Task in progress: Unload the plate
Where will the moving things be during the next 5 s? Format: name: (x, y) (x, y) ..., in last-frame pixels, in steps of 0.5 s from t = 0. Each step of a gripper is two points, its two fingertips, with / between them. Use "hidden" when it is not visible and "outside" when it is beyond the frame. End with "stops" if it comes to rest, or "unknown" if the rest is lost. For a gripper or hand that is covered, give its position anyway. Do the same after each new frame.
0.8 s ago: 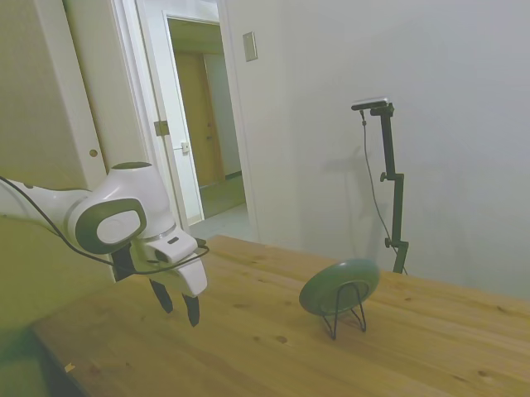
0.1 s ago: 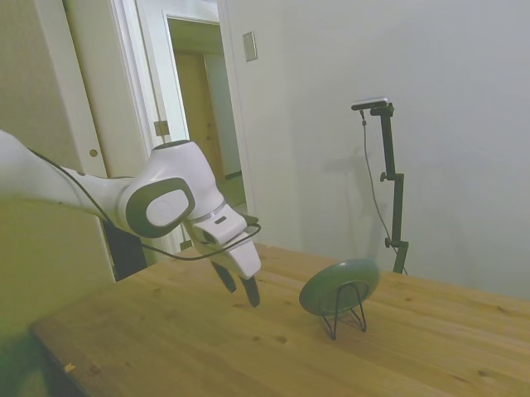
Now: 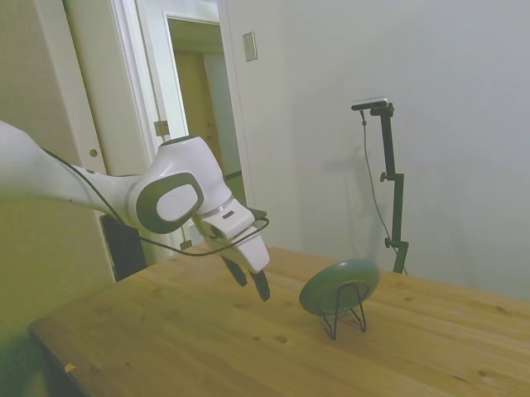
green plate: (340, 287) (340, 287) (340, 287) (340, 287) (340, 287) (340, 287) (340, 287) (338, 289) (336, 284) (330, 273) (290, 260)
gripper: (264, 298)/(243, 285) (276, 285)/(258, 273) (285, 264)/(270, 253) (328, 260)/(312, 249) (341, 270)/(326, 262) (349, 279)/(333, 270) (350, 279)/(334, 271) (348, 277)/(339, 272) (345, 274)/(343, 273) (345, 269)/(345, 269) (301, 247)/(301, 247)

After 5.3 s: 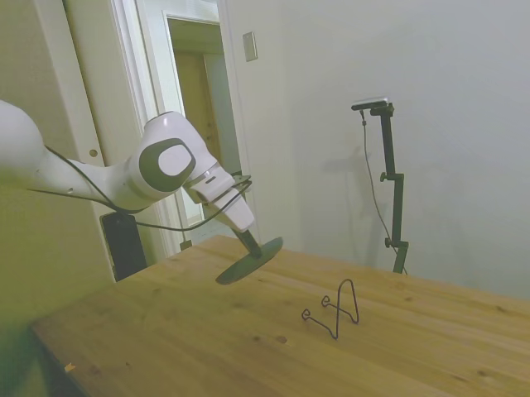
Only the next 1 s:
green plate: (249, 261) (220, 303) (223, 317)
gripper: (258, 254)/(258, 254) (233, 297)/(233, 297) (242, 327)/(242, 327)

